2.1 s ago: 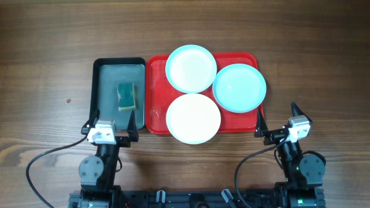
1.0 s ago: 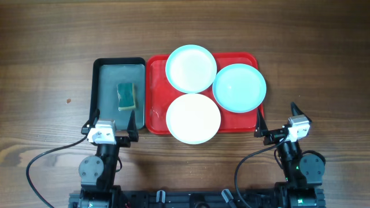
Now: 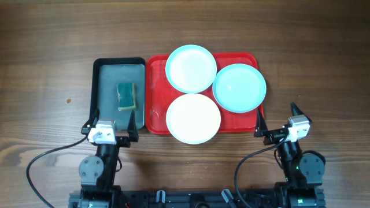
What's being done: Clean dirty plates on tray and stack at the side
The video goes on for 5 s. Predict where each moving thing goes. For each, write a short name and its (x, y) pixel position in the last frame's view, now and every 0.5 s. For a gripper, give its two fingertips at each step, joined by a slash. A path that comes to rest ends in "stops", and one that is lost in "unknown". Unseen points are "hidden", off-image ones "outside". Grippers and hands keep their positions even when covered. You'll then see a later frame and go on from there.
robot's left gripper: (100, 109)/(131, 111) (91, 100)/(128, 105) (7, 67)/(71, 74) (86, 53)/(125, 54) (88, 48)/(124, 39) (94, 46)/(108, 41) (99, 48)/(103, 46) (98, 52)/(108, 48) (110, 67)/(122, 62) stops
robot's right gripper: (259, 109)/(291, 103) (262, 107)/(292, 103) (296, 80)/(338, 80) (270, 53)/(301, 58) (226, 61)/(253, 62) (214, 62)/(239, 62) (206, 66)/(223, 65) (211, 64)/(220, 63) (213, 65)/(216, 65) (211, 61)/(215, 61) (215, 63)/(216, 63)

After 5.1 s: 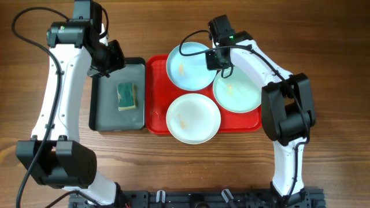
green and yellow sponge: (127, 96) (127, 96) (127, 96) (127, 96) (127, 96) (127, 96) (127, 96) (127, 96) (127, 96) (125, 95) (115, 70)
robot's left gripper: (111, 70)/(122, 65) (115, 83)/(120, 82) (119, 89)/(127, 87) (121, 92)/(128, 92) (122, 95)/(129, 95) (121, 94)/(129, 93) (123, 97)/(130, 96) (123, 99)/(130, 98) (123, 100)/(131, 99) (126, 97)/(126, 97) (114, 68)/(114, 68)

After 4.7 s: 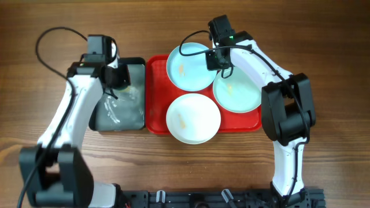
light blue plate: (191, 66) (192, 68) (186, 71) (184, 68) (181, 69) (179, 70) (179, 70) (177, 72) (174, 74) (174, 77) (173, 77)
green and yellow sponge: (120, 78) (111, 65) (111, 65) (111, 65) (109, 48) (117, 56) (144, 56) (160, 64) (160, 69) (159, 75) (164, 81)
robot's left gripper: (120, 78)/(120, 78) (114, 68)/(114, 68) (113, 68)/(114, 68) (113, 68)/(114, 68) (110, 45)/(110, 45) (123, 67)/(123, 67) (145, 54)/(145, 54) (162, 64)/(162, 64) (163, 70)/(163, 70) (160, 75)/(160, 75) (163, 83)/(163, 83)
robot's right gripper: (216, 64)/(216, 64) (216, 65)/(216, 65) (210, 69)/(210, 69) (208, 66)/(208, 66) (206, 67)/(206, 67) (203, 68)/(203, 68) (202, 68)/(202, 68) (200, 69)/(200, 69) (196, 68)/(196, 68) (196, 72)/(196, 72) (195, 73)/(195, 73)

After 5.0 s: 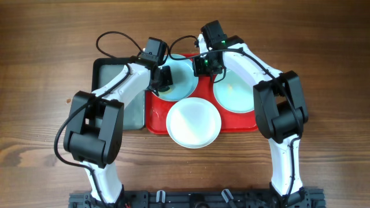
green and yellow sponge: (164, 81) (169, 82) (168, 77) (163, 72) (164, 75) (163, 66) (163, 63) (166, 70) (170, 77) (174, 79) (176, 79)
robot's left gripper: (163, 83)/(163, 83) (170, 84)/(170, 84) (175, 77)/(175, 77) (161, 77)/(161, 77) (172, 82)/(172, 82) (171, 65)/(171, 65) (163, 67)/(163, 67) (167, 72)/(167, 72) (175, 82)/(175, 82) (173, 78)/(173, 78) (182, 84)/(182, 84)

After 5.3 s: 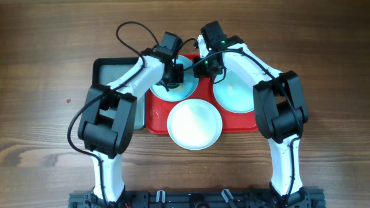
light blue plate: (174, 78) (172, 78) (173, 78) (174, 80) (173, 80) (172, 80) (172, 80) (172, 80) (177, 75) (162, 63) (133, 45)
green and yellow sponge: (173, 79) (161, 72) (170, 69) (183, 79) (168, 78) (136, 58) (113, 73) (108, 90) (108, 90) (106, 93) (105, 94)
robot's left gripper: (174, 80)/(174, 80) (161, 71)/(162, 71) (174, 71)/(175, 71) (189, 83)/(190, 83) (176, 85)/(176, 85) (150, 56)/(151, 56) (103, 77)/(103, 77) (108, 88)/(108, 88) (108, 88)/(109, 88) (106, 89)/(106, 89) (104, 95)/(104, 95)
robot's right gripper: (195, 74)/(196, 74) (195, 74)/(195, 74) (195, 74)/(195, 74) (195, 75)/(196, 75) (194, 75)/(194, 75) (192, 75)/(197, 74) (192, 73)/(198, 73) (191, 74)/(199, 73) (195, 73)/(196, 73) (195, 46)/(195, 46) (152, 33)/(152, 33)

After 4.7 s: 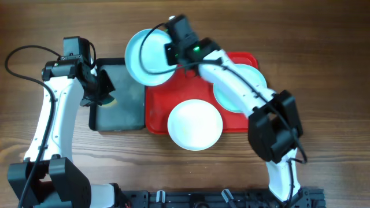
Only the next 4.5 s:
light blue plate: (151, 57) (120, 36) (127, 45) (135, 53) (150, 59) (197, 53) (245, 46) (269, 50) (278, 61) (287, 72)
robot's right gripper: (173, 48)/(174, 48) (140, 22)/(140, 22) (121, 15)/(121, 15) (123, 18)/(123, 18) (157, 45)/(157, 45) (179, 50)/(179, 50) (262, 47)/(262, 47) (308, 72)/(308, 72) (316, 84)/(317, 84) (306, 89)/(317, 95)

